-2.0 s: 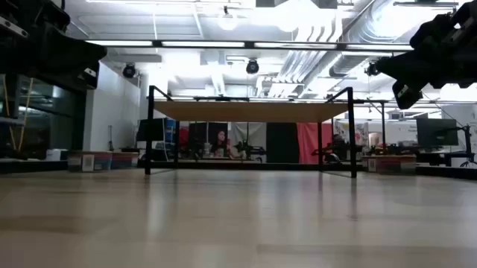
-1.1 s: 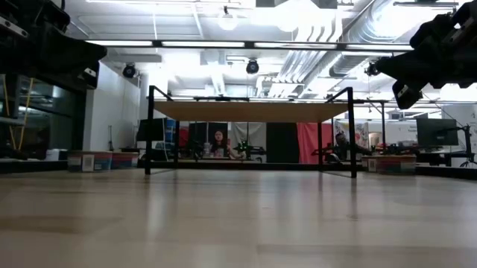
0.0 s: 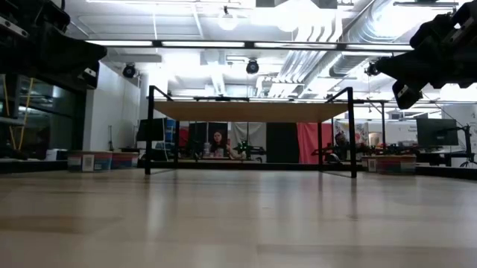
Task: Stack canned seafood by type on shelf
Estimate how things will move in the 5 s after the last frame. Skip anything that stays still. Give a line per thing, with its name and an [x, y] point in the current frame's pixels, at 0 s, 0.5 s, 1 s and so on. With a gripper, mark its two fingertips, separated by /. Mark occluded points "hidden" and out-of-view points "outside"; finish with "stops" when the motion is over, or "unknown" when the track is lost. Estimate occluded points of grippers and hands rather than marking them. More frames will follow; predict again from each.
robot's left gripper: [105, 52]/[105, 51] [108, 15]/[108, 15] outside outside outside outside outside outside [33, 147]/[33, 147] [144, 92]/[144, 92] [162, 123]/[162, 123]
robot's right gripper: [376, 69]/[376, 69] [376, 69]/[376, 69] [376, 69]/[376, 69] [376, 69]/[376, 69] [373, 19]/[373, 19] outside outside [312, 35]/[312, 35] [343, 35]/[343, 35] [323, 73]/[323, 73] [263, 173]/[263, 173]

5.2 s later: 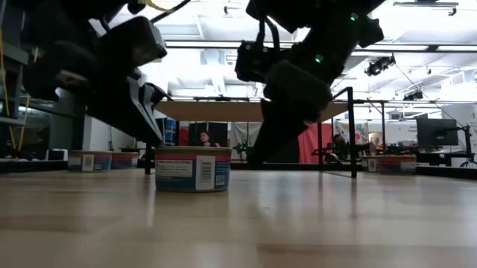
blue and pink seafood can: [193, 169] [201, 169] [200, 164] [197, 158] [194, 153] [192, 151] [191, 151] [190, 151] [205, 85] [242, 50] [303, 86]
robot's left gripper: [160, 145]/[160, 145] [172, 128]/[172, 128] [177, 155]/[177, 155] [165, 160]/[165, 160] [123, 149]/[123, 149] [107, 19]/[107, 19] outside outside outside outside outside
robot's right gripper: [249, 166]/[249, 166] [245, 164]/[245, 164] [242, 166]/[242, 166] [215, 109]/[215, 109] [219, 49]/[219, 51] [231, 82]/[206, 90] [217, 107]/[188, 106] [218, 136]/[185, 131] [212, 111]/[197, 109] [275, 38]/[272, 35] [304, 85]/[303, 76]

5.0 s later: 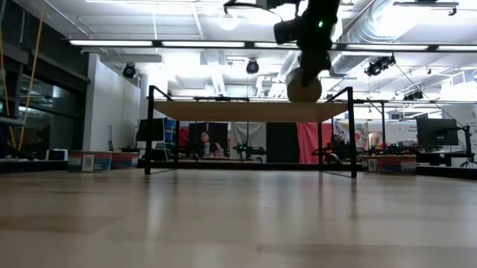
blue and pink seafood can: [303, 86] [307, 94] stops
blue and pink seafood can: [397, 165] [397, 165] [397, 165] [397, 165] [397, 165] [397, 165] [397, 165] [395, 166] [382, 167] [353, 168] [325, 169]
robot's right gripper: [304, 85]/[303, 76] [311, 98]/[308, 86] [323, 72]/[321, 68] [385, 81]/[386, 81] [399, 138]/[399, 138] [406, 155]/[406, 155] [410, 162]/[410, 162] [413, 164]/[413, 164] [419, 165]/[419, 165] [420, 164]/[420, 164] [375, 171]/[375, 171]

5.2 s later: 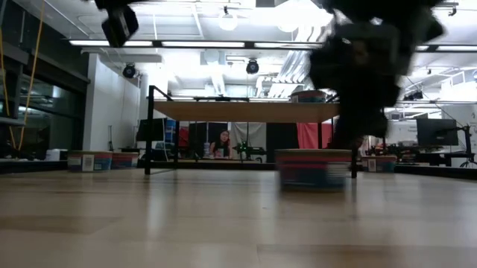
blue and pink seafood can: [313, 170] [259, 172] [259, 172] [249, 163] [204, 153] [176, 148] [172, 149] [198, 123] [239, 81] [289, 48] [308, 64]
robot's left gripper: outside [193, 83]/[193, 83] [230, 147]/[230, 147] [216, 161]/[216, 161] [173, 183]/[173, 183] [111, 112]/[111, 112] [118, 61]/[118, 61] outside outside outside outside
robot's right gripper: [328, 162]/[328, 162] [321, 100]/[321, 100] [320, 169]/[320, 169] [288, 149]/[288, 149] [251, 87]/[251, 87] [225, 31]/[208, 54] [222, 97]/[183, 106] [217, 131]/[184, 130] [232, 68]/[214, 73] [294, 40]/[291, 35] [309, 64]/[308, 57]

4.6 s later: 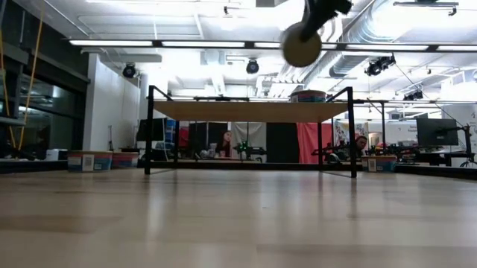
blue and pink seafood can: [301, 45] [309, 69] [309, 80] [310, 80] [308, 80] [303, 80] [303, 79] stops
robot's right gripper: [304, 41]/[302, 35] [308, 65]/[307, 58] [305, 70]/[305, 61] [301, 70]/[302, 63] [298, 43]/[303, 45] [309, 68]/[309, 68] [298, 72]/[298, 72] [296, 62]/[296, 62] [316, 34]/[317, 39] [316, 61]/[306, 61] [313, 70]/[302, 68]

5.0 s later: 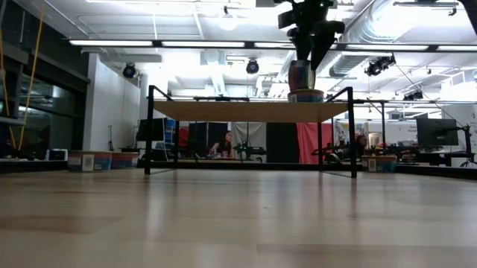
blue and pink seafood can: [302, 77] [302, 77] [303, 77] [303, 77] [302, 77] [313, 68] [321, 62] [303, 76] stops
robot's right gripper: [313, 70]/[302, 68] [321, 58]/[312, 56] [288, 43]/[310, 52] [291, 65]/[316, 71] [291, 72]/[314, 77] [299, 63]/[313, 66] [310, 58]/[323, 63] [299, 68]/[308, 78] [298, 69]/[309, 83] [301, 74]/[313, 89] [301, 74]/[314, 89]

